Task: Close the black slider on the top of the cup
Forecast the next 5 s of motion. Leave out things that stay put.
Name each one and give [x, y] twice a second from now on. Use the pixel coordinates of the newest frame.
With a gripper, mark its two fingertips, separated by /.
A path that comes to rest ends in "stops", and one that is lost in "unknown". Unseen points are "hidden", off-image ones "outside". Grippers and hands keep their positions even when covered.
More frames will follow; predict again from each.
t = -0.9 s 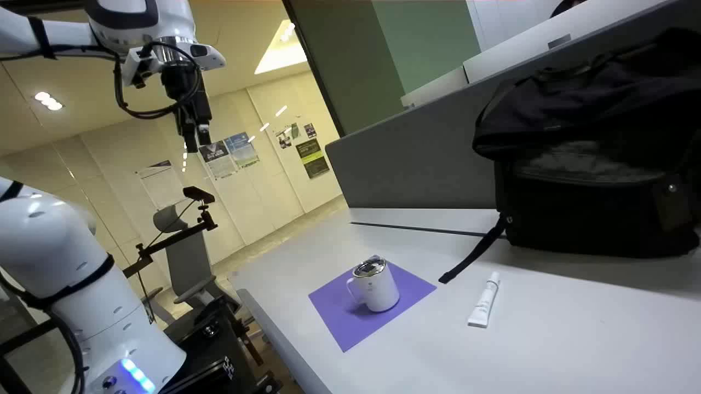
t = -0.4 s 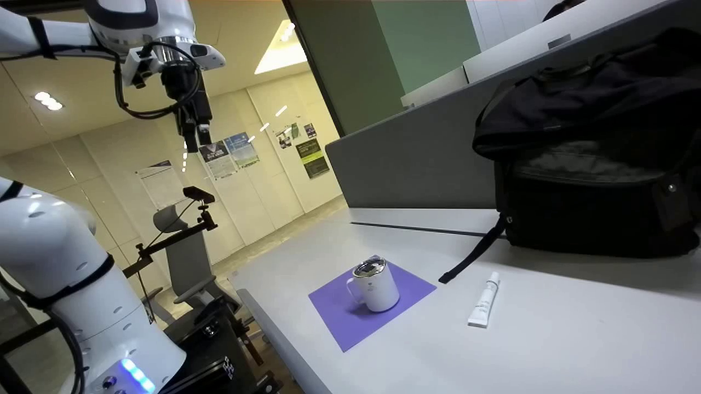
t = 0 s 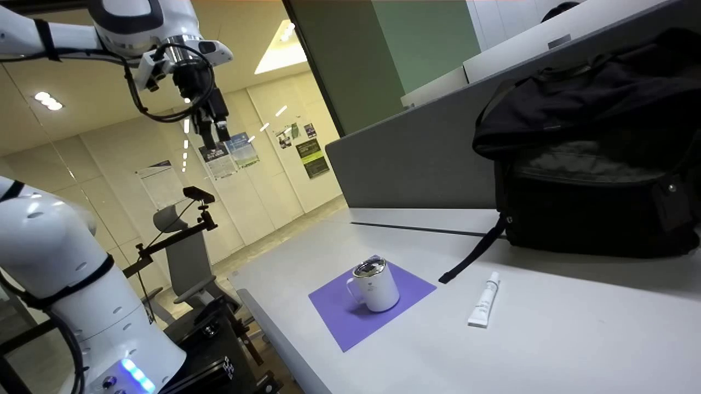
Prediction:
gripper: [226, 141]/[213, 149] [282, 150]/[269, 156] [312, 174]/[308, 175] [329, 195]/[329, 195] [331, 194]/[331, 194] [336, 202]/[335, 202] [353, 231]/[353, 231] [362, 249]/[362, 249] [366, 261]/[365, 261] [371, 265]/[371, 265] [373, 264]/[373, 264]

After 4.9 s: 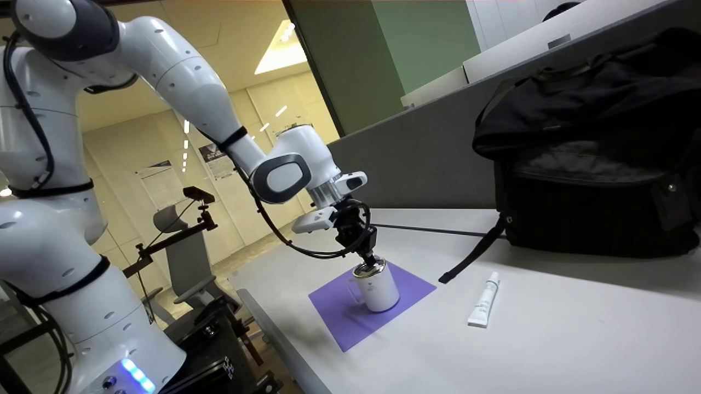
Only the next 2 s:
gripper: [373, 264]/[373, 264] [372, 267]/[372, 267] [368, 267]/[368, 267] [375, 253]/[375, 253] [359, 209]/[349, 209]

